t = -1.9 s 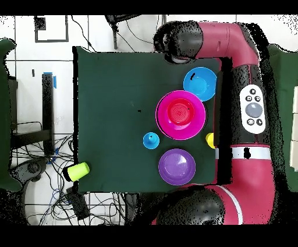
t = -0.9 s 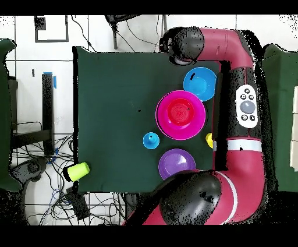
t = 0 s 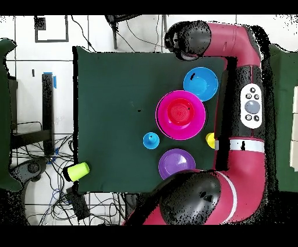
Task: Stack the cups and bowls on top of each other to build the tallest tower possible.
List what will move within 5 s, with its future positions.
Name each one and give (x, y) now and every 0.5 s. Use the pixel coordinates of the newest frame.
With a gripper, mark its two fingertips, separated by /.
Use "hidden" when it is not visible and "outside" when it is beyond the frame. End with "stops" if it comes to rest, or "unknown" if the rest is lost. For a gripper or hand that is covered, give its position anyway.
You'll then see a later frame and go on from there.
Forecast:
gripper: (180, 40)/(191, 40) (186, 43)/(196, 43) (191, 49)/(201, 50) (188, 56)/(198, 56) (180, 59)/(190, 60) (178, 59)/(189, 60) (180, 61)/(190, 61) (179, 62)/(189, 62) stops

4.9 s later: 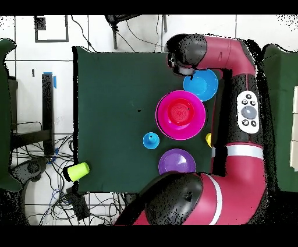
gripper: (177, 63)/(187, 63) (177, 62)/(187, 62) (177, 66)/(186, 67) (178, 68)/(187, 68) (179, 67)/(189, 68) (181, 67)/(190, 67) (183, 65)/(193, 65) (186, 68)/(195, 68) (186, 73)/(195, 73) (188, 76)/(197, 76) (190, 78)/(199, 78)

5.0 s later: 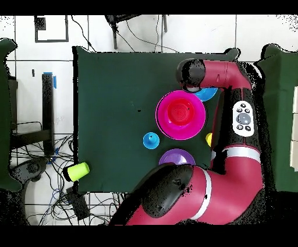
gripper: (190, 78)/(199, 78) (189, 77)/(198, 77) (188, 75)/(197, 76) (187, 76)/(196, 77) (187, 76)/(196, 77) (185, 76)/(194, 77) (183, 76)/(192, 76) (182, 78)/(191, 78) (180, 79)/(189, 79) (178, 81)/(187, 81) (178, 82)/(187, 82)

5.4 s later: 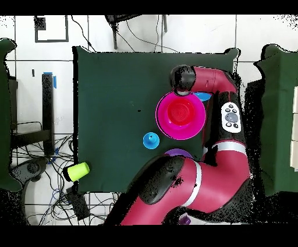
blue bowl: (200, 84) (201, 83) (202, 82) (203, 81) (204, 79) (207, 75) (211, 71) (215, 67) (217, 66) (216, 69) (213, 76)
gripper: (179, 82)/(187, 82) (185, 80)/(186, 80) (186, 78)/(186, 79) (187, 77)/(187, 77) (189, 74)/(189, 74) (191, 72)/(191, 72) (196, 65)/(196, 65) (199, 60)/(199, 60) (199, 61)/(199, 61) (196, 66)/(196, 66) (192, 74)/(192, 74)

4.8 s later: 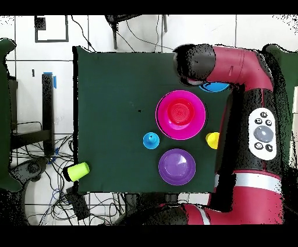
blue bowl: (215, 72) (211, 80) (208, 87) (206, 91) (205, 92) (202, 94) (200, 96) (197, 97) (192, 97) (187, 97) (186, 100)
gripper: (195, 68)/(195, 68) (191, 75)/(191, 75) (186, 83)/(186, 83) (185, 87)/(185, 87) (185, 88)/(185, 88) (183, 90)/(183, 90) (180, 94)/(180, 94) (178, 95)/(178, 95) (173, 95)/(173, 95) (170, 96)/(170, 96) (168, 99)/(168, 99)

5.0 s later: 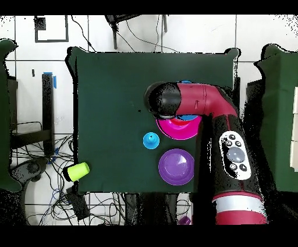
blue bowl: (186, 100) (186, 101) (188, 103) (188, 104) (187, 98) (188, 94) (192, 94) (195, 95) (197, 95) (197, 96) (198, 99)
large pink bowl: (181, 115) (181, 115) (181, 115) (181, 115) (182, 105) (185, 102) (189, 102) (192, 102) (193, 103) (193, 104) (194, 106)
gripper: (168, 99)/(168, 99) (167, 100)/(167, 100) (170, 101)/(170, 101) (170, 103)/(170, 103) (169, 100)/(169, 100) (172, 100)/(172, 100) (175, 101)/(175, 101) (179, 101)/(179, 101) (180, 101)/(180, 101) (178, 101)/(178, 101) (181, 105)/(181, 105)

